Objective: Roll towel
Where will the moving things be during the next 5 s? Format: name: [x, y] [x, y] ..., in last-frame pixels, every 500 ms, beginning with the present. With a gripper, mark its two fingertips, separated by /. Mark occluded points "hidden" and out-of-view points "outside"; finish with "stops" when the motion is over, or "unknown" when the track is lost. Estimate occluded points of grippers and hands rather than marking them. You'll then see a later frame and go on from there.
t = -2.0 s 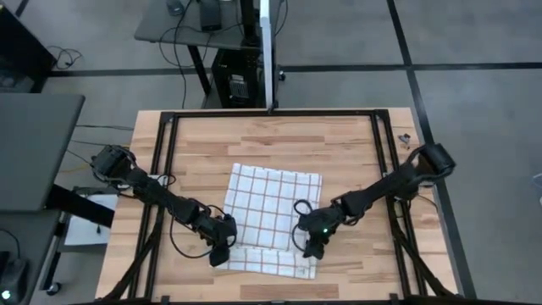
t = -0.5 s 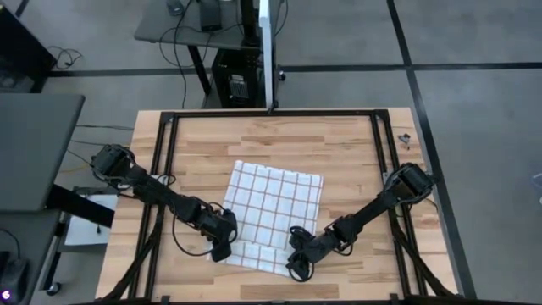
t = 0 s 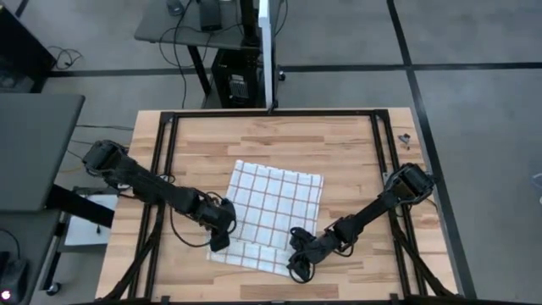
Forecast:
robot's left gripper: [227, 229]/[228, 235] [218, 240]/[219, 245] [214, 234]/[215, 238] [220, 221]/[221, 225] [228, 215]/[229, 219] [232, 216]/[234, 220] [239, 229]/[241, 233] [244, 210]/[245, 215] [245, 231]/[243, 243] [245, 272]/[246, 283] [246, 266]/[248, 277]
robot's right gripper: [288, 268]/[289, 263] [288, 268]/[289, 263] [288, 269]/[290, 263] [289, 269]/[291, 263] [295, 253]/[297, 247] [310, 226]/[313, 220] [313, 214]/[314, 208] [304, 205]/[305, 198] [316, 249]/[313, 233] [323, 275]/[323, 260] [317, 273]/[317, 260]

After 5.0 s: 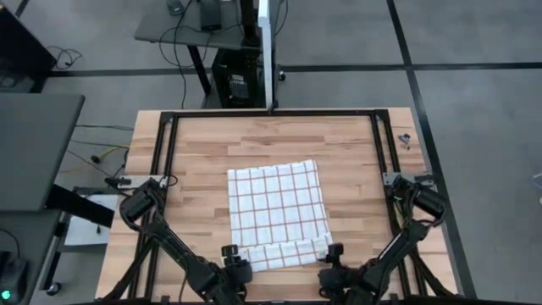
robot's left gripper: [246, 266]/[248, 277] [248, 265]/[249, 276] [247, 263]/[248, 273] [247, 262]/[249, 272] [246, 264]/[247, 267] [247, 286]/[247, 287] [244, 279]/[244, 279] [245, 270]/[245, 270] [243, 259]/[243, 259] [245, 255]/[245, 255] [245, 253]/[245, 253]
robot's right gripper: [317, 273]/[317, 260] [315, 270]/[315, 256] [316, 265]/[315, 252] [316, 255]/[315, 244] [316, 255]/[316, 249] [324, 275]/[323, 275] [326, 277]/[326, 277] [323, 261]/[323, 261] [315, 245]/[315, 245] stops

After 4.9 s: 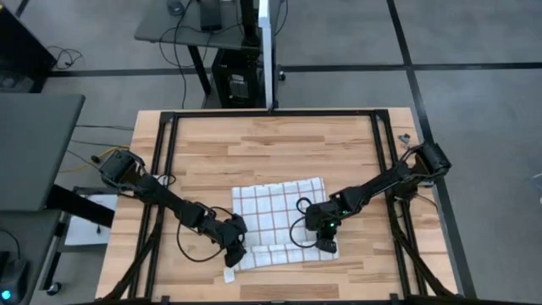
robot's left gripper: [245, 254]/[245, 254] [244, 253]/[244, 253] [244, 254]/[244, 254] [245, 253]/[245, 253] [245, 244]/[246, 247] [245, 238]/[247, 243] [243, 256]/[245, 260] [244, 237]/[247, 241] [248, 240]/[251, 245] [244, 249]/[247, 254] [238, 251]/[241, 256]
robot's right gripper: [317, 247]/[317, 246] [315, 242]/[315, 237] [307, 246]/[307, 241] [313, 262]/[313, 258] [313, 265]/[313, 260] [313, 265]/[313, 260] [313, 265]/[313, 260] [313, 264]/[313, 260] [302, 257]/[302, 252] [306, 257]/[306, 257] [315, 268]/[315, 268]

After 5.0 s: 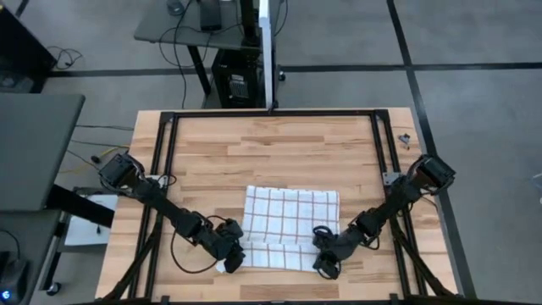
robot's left gripper: [238, 251]/[241, 256] [245, 247]/[247, 252] [253, 226]/[255, 231] [253, 216]/[255, 221] [248, 214]/[250, 219] [250, 215]/[253, 220] [250, 212]/[251, 217] [249, 214]/[251, 219] [248, 214]/[251, 219] [248, 214]/[250, 219] [264, 202]/[264, 210]
robot's right gripper: [315, 268]/[315, 268] [316, 276]/[316, 276] [310, 262]/[310, 262] [319, 263]/[319, 263] [336, 272]/[336, 272] [331, 271]/[331, 271] [326, 254]/[326, 254] [324, 230]/[324, 230] [324, 230]/[324, 230] [319, 218]/[319, 218] [313, 219]/[313, 218]

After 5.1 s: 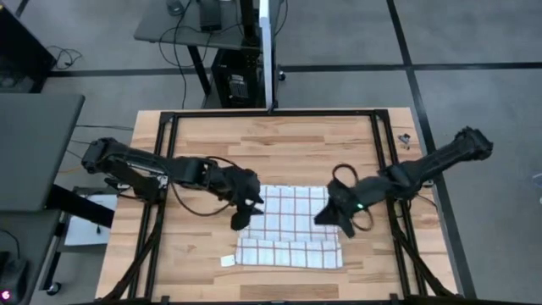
white checkered towel: [289, 226] [289, 226] [289, 226] [289, 226] [289, 226] [289, 226] [290, 227] [295, 240] [302, 245] [308, 241] [311, 236]
robot's left gripper: [263, 204]/[263, 213] [248, 244]/[247, 257] [254, 261]/[254, 273] [253, 259]/[252, 270] [255, 254]/[256, 264] [256, 253]/[257, 264] [258, 255]/[258, 256] [255, 278]/[255, 279] [263, 268]/[263, 268] [269, 249]/[269, 249] [274, 230]/[274, 230]
robot's right gripper: [315, 222]/[314, 220] [327, 277]/[326, 263] [327, 287]/[326, 274] [326, 286]/[326, 273] [326, 274]/[325, 261] [325, 266]/[325, 254] [326, 265]/[326, 262] [332, 285]/[332, 285] [335, 290]/[335, 290] [335, 272]/[335, 272] [334, 258]/[334, 258]

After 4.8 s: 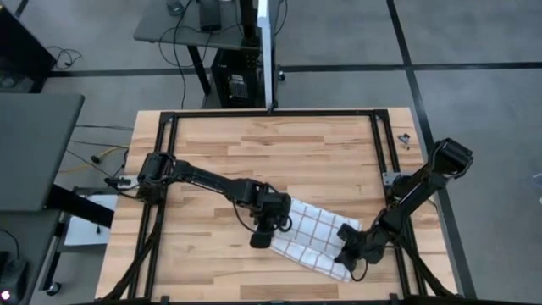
white checkered towel: [311, 237] [310, 234] [309, 232] [309, 232] [309, 232] [306, 230] [301, 227] [295, 224] [292, 223] stops
robot's left gripper: [273, 237]/[273, 237] [275, 226]/[275, 226] [273, 220]/[273, 226] [273, 219]/[273, 225] [278, 213]/[277, 219] [270, 218]/[270, 224] [264, 228]/[266, 234] [245, 221]/[247, 227] [262, 232]/[263, 238] [249, 230]/[250, 235] [258, 230]/[258, 236]
robot's right gripper: [335, 261]/[335, 261] [334, 258]/[334, 257] [335, 257]/[337, 255] [336, 257]/[337, 255] [325, 267]/[325, 267] [328, 265]/[328, 265] [327, 256]/[327, 256] [319, 248]/[319, 248] [330, 248]/[330, 248] [334, 251]/[334, 251] [327, 255]/[327, 255]

